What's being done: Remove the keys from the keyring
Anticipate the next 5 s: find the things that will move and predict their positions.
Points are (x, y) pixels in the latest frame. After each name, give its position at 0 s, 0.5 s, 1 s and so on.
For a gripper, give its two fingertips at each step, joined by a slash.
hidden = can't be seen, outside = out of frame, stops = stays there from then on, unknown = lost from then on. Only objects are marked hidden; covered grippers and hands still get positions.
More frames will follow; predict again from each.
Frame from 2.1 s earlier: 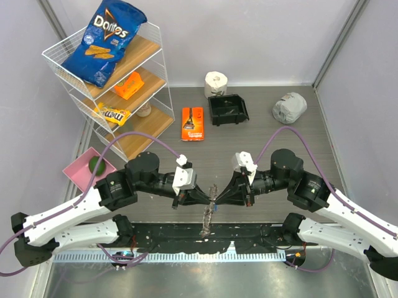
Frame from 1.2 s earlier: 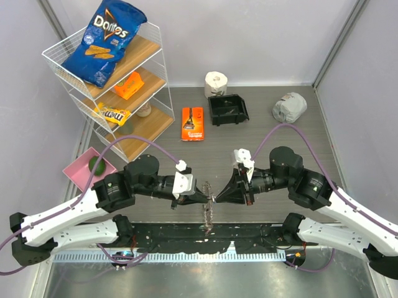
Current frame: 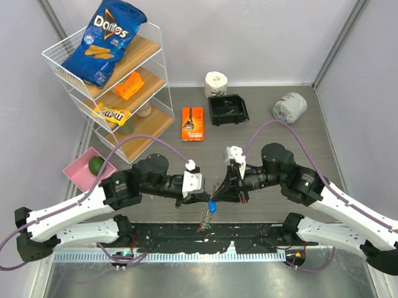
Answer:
large metal keyring with keys: (210, 207) (211, 203) (208, 204) (205, 207) (204, 208) (202, 208) (201, 207) (205, 205) (208, 201) (209, 196) (210, 191)
robot's left gripper: (210, 198)/(210, 198) (210, 196)/(210, 196) (207, 196)/(207, 196) (205, 200)/(205, 200) (202, 191)/(202, 191) (204, 195)/(204, 195) (205, 196)/(205, 196) (205, 196)/(205, 196) (206, 196)/(206, 196) (208, 191)/(208, 191) (207, 187)/(207, 187)
robot's right gripper: (212, 199)/(212, 198) (215, 196)/(215, 196) (218, 195)/(218, 195) (219, 202)/(219, 192) (216, 208)/(216, 193) (209, 201)/(211, 186) (206, 200)/(207, 193) (210, 205)/(211, 197) (210, 201)/(211, 194) (213, 192)/(214, 186) (210, 188)/(211, 185)

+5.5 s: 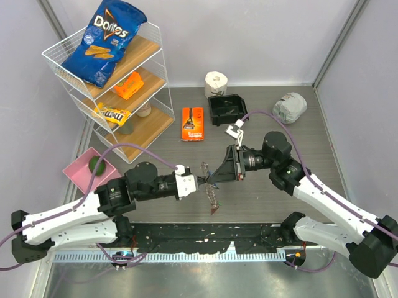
large metal keyring with keys: (210, 187) (211, 197) (212, 207) (212, 215) (214, 216) (215, 215) (214, 215) stops
robot's left gripper: (208, 181)/(208, 181) (207, 199)/(207, 199) (208, 203)/(208, 203) (211, 205)/(211, 205) stops
robot's right gripper: (209, 179)/(209, 179) (221, 160)/(217, 156) (226, 179)/(227, 171) (221, 205)/(219, 197) (219, 205)/(217, 195) (219, 206)/(217, 199) (222, 209)/(221, 198) (218, 210)/(216, 201) (216, 211)/(214, 205) (215, 207)/(215, 206) (216, 205)/(216, 204)

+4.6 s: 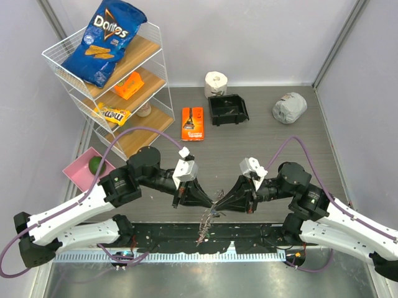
large metal keyring with keys: (210, 216) (213, 212) (211, 211) (210, 209) (209, 208) (208, 208) (206, 206) (212, 205) (209, 203) stops
robot's left gripper: (212, 204)/(212, 204) (212, 206)/(212, 206) (211, 202)/(211, 202) (209, 199)/(209, 199) (208, 200)/(208, 200) (209, 201)/(209, 201) (208, 202)/(208, 202) (206, 200)/(206, 200) (207, 200)/(207, 200) (210, 196)/(210, 196) (211, 196)/(211, 196)
robot's right gripper: (216, 206)/(215, 205) (217, 205)/(217, 204) (217, 201)/(217, 200) (217, 200)/(217, 199) (213, 200)/(214, 199) (214, 201)/(214, 200) (213, 195)/(213, 195) (210, 195)/(210, 195) (210, 195)/(211, 194) (214, 189)/(214, 188) (216, 188)/(216, 188)

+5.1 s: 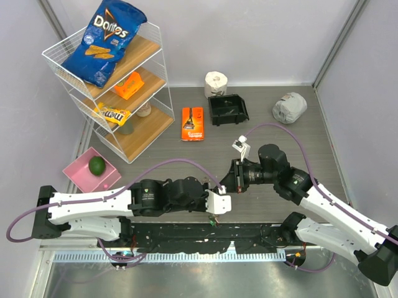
large metal keyring with keys: (210, 201) (211, 201) (214, 200) (217, 198) (216, 197) (214, 197) (214, 197) (216, 195) (216, 196) (215, 198) (214, 201)
robot's left gripper: (211, 196)/(211, 196) (211, 195)/(211, 195) (207, 198)/(207, 198) (202, 190)/(205, 201) (206, 186)/(208, 196) (211, 187)/(212, 194) (212, 189)/(212, 195) (215, 189)/(215, 193) (213, 188)/(213, 188) (213, 190)/(213, 190) (214, 194)/(214, 194)

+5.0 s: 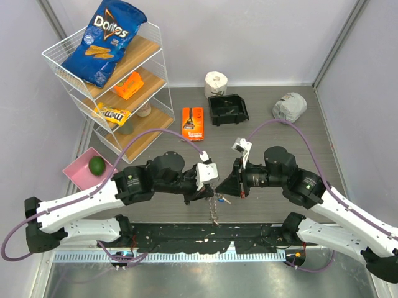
large metal keyring with keys: (214, 201) (216, 205) (216, 204) (214, 205) (215, 206) (215, 202) (216, 196) (215, 192) stops
robot's left gripper: (214, 194)/(214, 194) (212, 188)/(213, 197) (208, 196)/(208, 202) (212, 193)/(213, 198) (210, 192)/(210, 200) (212, 192)/(212, 197) (202, 182)/(204, 189) (211, 182)/(212, 189) (212, 180)/(213, 186) (215, 180)/(216, 186) (214, 180)/(214, 180)
robot's right gripper: (217, 189)/(217, 189) (217, 189)/(217, 188) (215, 190)/(215, 189) (215, 190)/(215, 189) (215, 188)/(215, 187) (215, 186)/(215, 185) (218, 177)/(219, 177) (219, 174)/(219, 174) stops

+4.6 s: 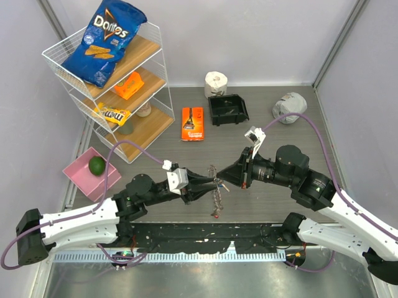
large metal keyring with keys: (216, 191) (214, 193) (212, 196) (210, 199) (219, 192) (219, 192) (220, 192) stops
robot's left gripper: (215, 180)/(216, 185) (214, 179)/(214, 179) (213, 180)/(213, 180) (213, 175)/(213, 175) (203, 174)/(207, 181) (210, 185)/(212, 193) (215, 183)/(218, 191) (218, 185)/(218, 186) (216, 183)/(216, 183) (215, 182)/(215, 182) (216, 185)/(216, 185)
robot's right gripper: (218, 174)/(218, 174) (219, 175)/(220, 174) (221, 178)/(221, 177) (219, 180)/(219, 179) (220, 179)/(220, 178) (220, 179)/(220, 178) (220, 179)/(220, 178) (220, 178)/(220, 178) (221, 178)/(222, 178) (221, 179)/(221, 179) (220, 183)/(220, 183)

